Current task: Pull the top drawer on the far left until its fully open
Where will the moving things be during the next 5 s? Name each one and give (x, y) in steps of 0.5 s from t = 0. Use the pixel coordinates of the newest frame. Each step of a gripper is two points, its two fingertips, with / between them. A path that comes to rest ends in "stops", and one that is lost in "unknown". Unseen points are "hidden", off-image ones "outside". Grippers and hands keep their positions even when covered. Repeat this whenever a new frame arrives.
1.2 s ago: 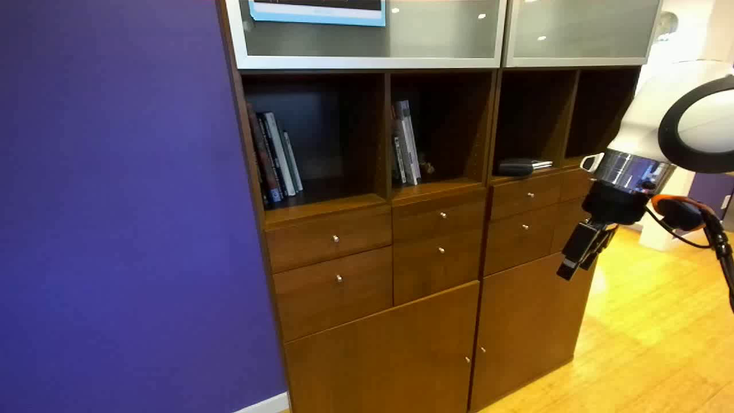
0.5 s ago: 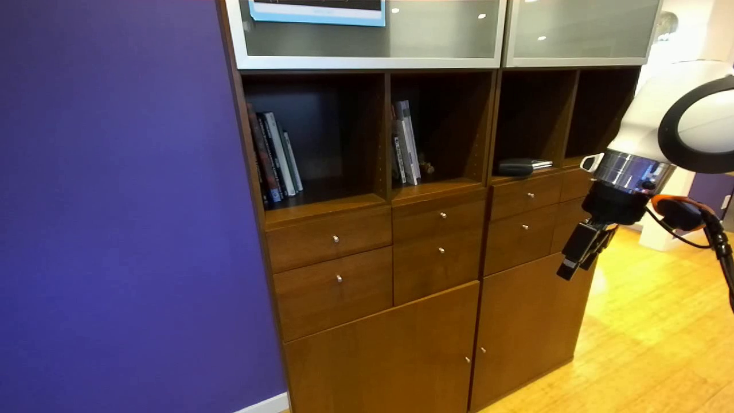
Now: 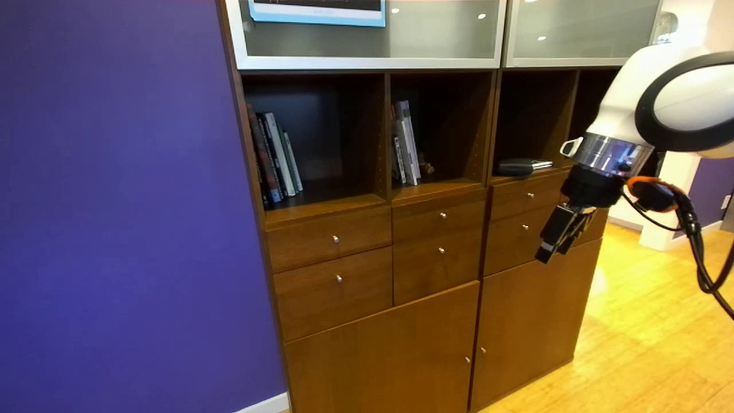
gripper: (561, 254)/(542, 262) (489, 247)/(462, 248) (434, 249)/(399, 245) (408, 248)/(373, 245) (405, 245)/(371, 243) (384, 239)/(351, 237) (365, 239)/(334, 236) (357, 242)/(328, 239) (345, 239)/(332, 238) (340, 240)/(336, 239) (347, 247)/(342, 247)

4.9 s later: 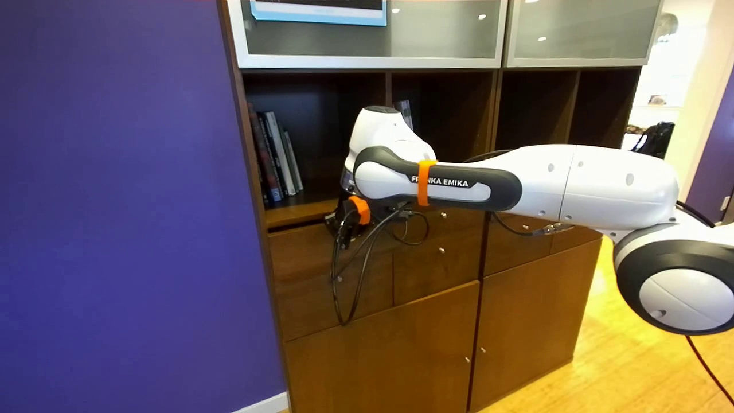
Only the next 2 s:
brown wooden drawer with metal knob: (334, 241) (337, 245) (341, 250) (347, 257) (351, 263)
gripper: (345, 245)/(341, 245) (349, 251)/(344, 252) (355, 260)/(349, 261) (363, 271)/(340, 277) (359, 259)/(313, 266)

